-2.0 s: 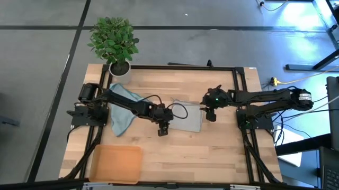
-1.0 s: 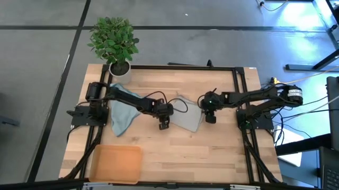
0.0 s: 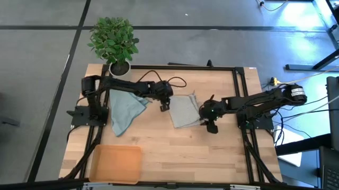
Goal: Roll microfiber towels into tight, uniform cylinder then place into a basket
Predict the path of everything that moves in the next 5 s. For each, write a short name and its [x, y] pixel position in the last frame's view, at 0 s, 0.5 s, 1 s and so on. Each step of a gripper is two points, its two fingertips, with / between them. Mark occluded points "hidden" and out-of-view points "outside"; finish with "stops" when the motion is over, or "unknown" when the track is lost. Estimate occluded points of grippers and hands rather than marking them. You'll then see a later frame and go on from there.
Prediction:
robot's left gripper: [170, 98]/[171, 100] [173, 111]/[173, 113] [172, 107]/[172, 109] [171, 111]/[171, 113] [171, 117]/[170, 119] [171, 118]/[170, 120] [172, 119]/[171, 123] [171, 121]/[171, 124] [171, 122]/[170, 125] [171, 123]/[171, 124] [171, 122]/[171, 122]
robot's right gripper: [200, 125]/[200, 120] [196, 115]/[197, 110] [196, 121]/[196, 117] [197, 122]/[196, 118] [196, 125]/[195, 121] [196, 125]/[195, 121] [196, 126]/[195, 122] [196, 127]/[195, 122] [195, 128]/[194, 123] [194, 127]/[193, 122] [193, 130]/[192, 125]

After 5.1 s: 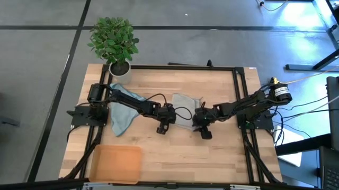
gray microfiber towel: [185, 112] [186, 112] [186, 112] [186, 112] [185, 110] [184, 111] [183, 112] [181, 109] [179, 103] [177, 99] [177, 103]
robot's left gripper: [171, 122]/[171, 122] [171, 122]/[171, 122] [171, 122]/[171, 122] [171, 122]/[171, 122] [171, 122]/[171, 122] [169, 123]/[169, 123] [167, 125]/[167, 125] [165, 119]/[165, 119] [164, 115]/[164, 115] [165, 110]/[165, 110] [163, 124]/[163, 124]
robot's right gripper: [194, 132]/[192, 127] [192, 132]/[191, 128] [192, 132]/[191, 127] [192, 132]/[192, 126] [192, 128]/[192, 122] [193, 128]/[193, 128] [193, 129]/[193, 129] [190, 122]/[190, 122] [188, 113]/[188, 113] [189, 107]/[189, 107] [189, 118]/[189, 118]

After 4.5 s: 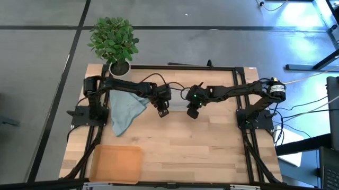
gray microfiber towel: [177, 99] [177, 103] [177, 107] [176, 113] [177, 120] [179, 127] [178, 127] [178, 126] stops
robot's left gripper: [165, 110]/[165, 110] [163, 124]/[163, 124] [164, 120]/[164, 120] [163, 128]/[163, 128] [160, 136]/[160, 136] [156, 142]/[156, 142] [165, 141]/[165, 143] [171, 137]/[171, 141] [172, 134]/[172, 138] [173, 137]/[174, 140] [173, 139]/[173, 143]
robot's right gripper: [189, 107]/[189, 107] [189, 118]/[189, 118] [188, 115]/[188, 115] [189, 121]/[189, 121] [190, 129]/[190, 129] [193, 133]/[193, 133] [192, 132]/[192, 132] [190, 128]/[190, 128] [189, 123]/[189, 123] stops

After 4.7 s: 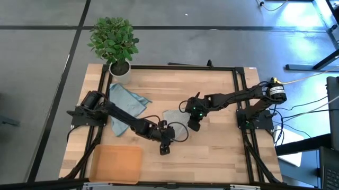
gray microfiber towel: [177, 124] [177, 124] [177, 125] [176, 125] [177, 123] [177, 118] stops
robot's left gripper: [173, 138]/[174, 142] [173, 137]/[174, 141] [173, 139]/[173, 141] [171, 143]/[171, 143] [167, 136]/[167, 136] [167, 128]/[167, 128] [166, 124]/[166, 124] [167, 123]/[167, 123] [164, 119]/[165, 121] [170, 121]/[171, 123] [170, 123]/[171, 126]

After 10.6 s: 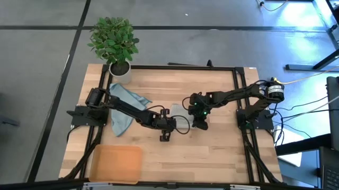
gray microfiber towel: [182, 117] [182, 117] [182, 118] [182, 120] [183, 123] [184, 126] [184, 128] [184, 132] [183, 135] stops
robot's left gripper: [173, 125]/[173, 128] [169, 125]/[169, 128] [168, 128]/[168, 128] [169, 131]/[169, 131] [169, 130]/[169, 130] [169, 135]/[169, 135] [171, 137]/[171, 137] [171, 139]/[171, 139] [170, 141]/[170, 141] [168, 147]/[168, 147] [169, 143]/[169, 143]
robot's right gripper: [193, 126]/[192, 126] [192, 126]/[192, 126] [193, 126]/[192, 126] [193, 128]/[193, 128] [196, 129]/[196, 128] [197, 131]/[197, 131] [198, 133]/[198, 132] [198, 135]/[199, 135] [197, 134]/[197, 133] [198, 139]/[198, 138] [196, 138]/[197, 138]

